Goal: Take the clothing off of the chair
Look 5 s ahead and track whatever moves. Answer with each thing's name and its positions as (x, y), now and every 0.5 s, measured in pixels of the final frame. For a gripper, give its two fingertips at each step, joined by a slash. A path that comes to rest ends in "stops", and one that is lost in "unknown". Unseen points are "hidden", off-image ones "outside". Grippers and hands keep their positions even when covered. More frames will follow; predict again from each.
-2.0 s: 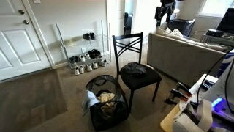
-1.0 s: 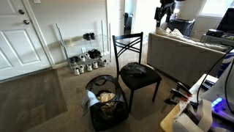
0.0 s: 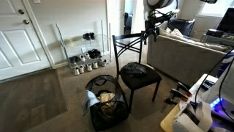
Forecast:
gripper: (155, 42)/(146, 45) (148, 45)/(139, 47) (145, 47)/(136, 47) (143, 47)/(134, 47) (144, 47)/(135, 47) (142, 50)/(133, 49) (138, 56)/(131, 55) (138, 60)/(131, 58) (137, 62)/(132, 60) (136, 62)/(131, 60) (134, 64)/(129, 61)

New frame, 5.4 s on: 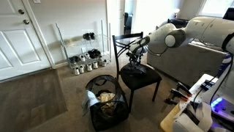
gripper: (135, 68)/(131, 65) (136, 68)/(132, 64) (137, 69)/(133, 65) (136, 70)/(134, 68) (135, 69)/(135, 69) (134, 67)/(134, 67) (133, 66)/(133, 66) (135, 64)/(135, 64) (136, 60)/(136, 60) (138, 59)/(138, 59) (138, 59)/(138, 59)

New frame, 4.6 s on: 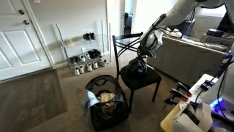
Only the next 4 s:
dark gray garment: (137, 67) (137, 67) (135, 66) (131, 65) (124, 66) (116, 67) (104, 72) (111, 84) (112, 88)
gripper: (138, 59)/(138, 59) (138, 59)/(138, 59) (138, 59)/(138, 59) (133, 56)/(133, 56) (125, 55)/(125, 55) (115, 56)/(115, 56) (108, 57)/(108, 57) (110, 58)/(109, 57) (115, 58)/(110, 55)

